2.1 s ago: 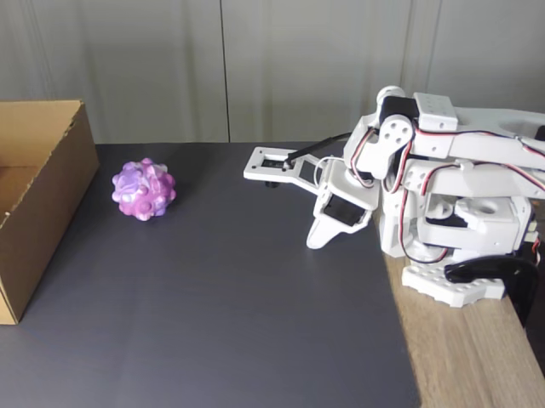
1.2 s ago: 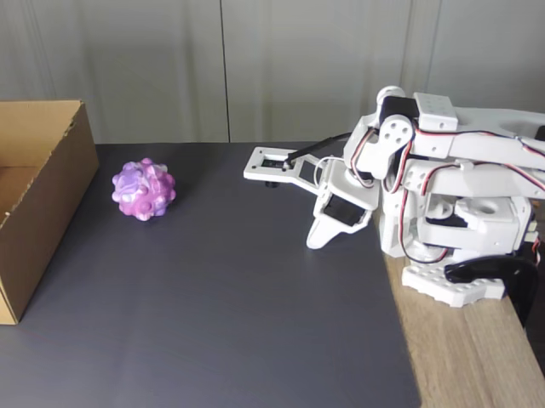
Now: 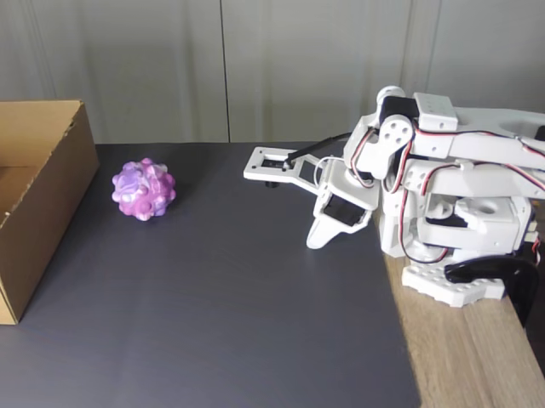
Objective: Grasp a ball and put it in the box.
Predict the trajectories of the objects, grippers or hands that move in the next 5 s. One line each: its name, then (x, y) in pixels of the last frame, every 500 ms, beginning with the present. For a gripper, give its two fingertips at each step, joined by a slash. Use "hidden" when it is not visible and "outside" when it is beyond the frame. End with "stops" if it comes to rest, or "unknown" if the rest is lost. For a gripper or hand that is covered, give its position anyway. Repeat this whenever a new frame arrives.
gripper: (195, 138)/(195, 138) (195, 138)/(195, 138) (195, 138)/(195, 138) (195, 137)/(195, 137) (205, 111)/(205, 111) (198, 69)/(198, 70) outside outside outside/(55, 31) (53, 4)/(71, 60) (61, 45)/(86, 106)

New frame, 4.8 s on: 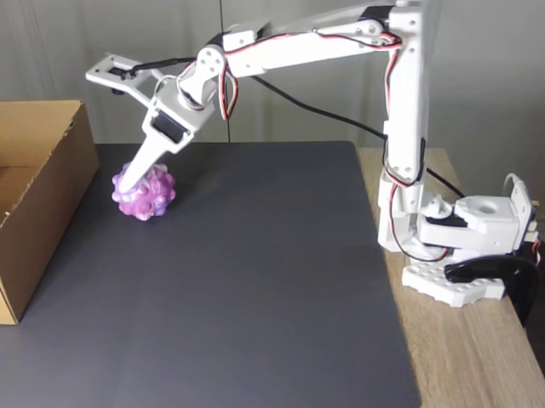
purple bumpy ball: (144, 189) (151, 187) (130, 154) (109, 121) (80, 79) (19, 52) (1, 89) hidden hidden hidden hidden
gripper: (59, 30)/(81, 89) (62, 57)/(88, 116) (46, 67)/(58, 92) (44, 37)/(53, 60) outside outside outside outside outside outside outside

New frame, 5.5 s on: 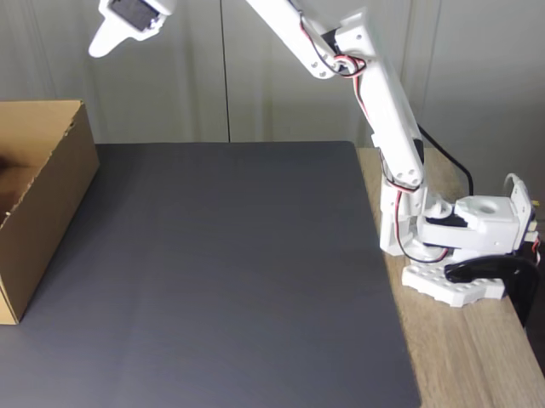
gripper: outside outside outside outside (162, 16)/(162, 16) (194, 23)/(194, 23) (188, 68)/(188, 68) (192, 85)/(192, 85) (193, 136)/(193, 136) stops

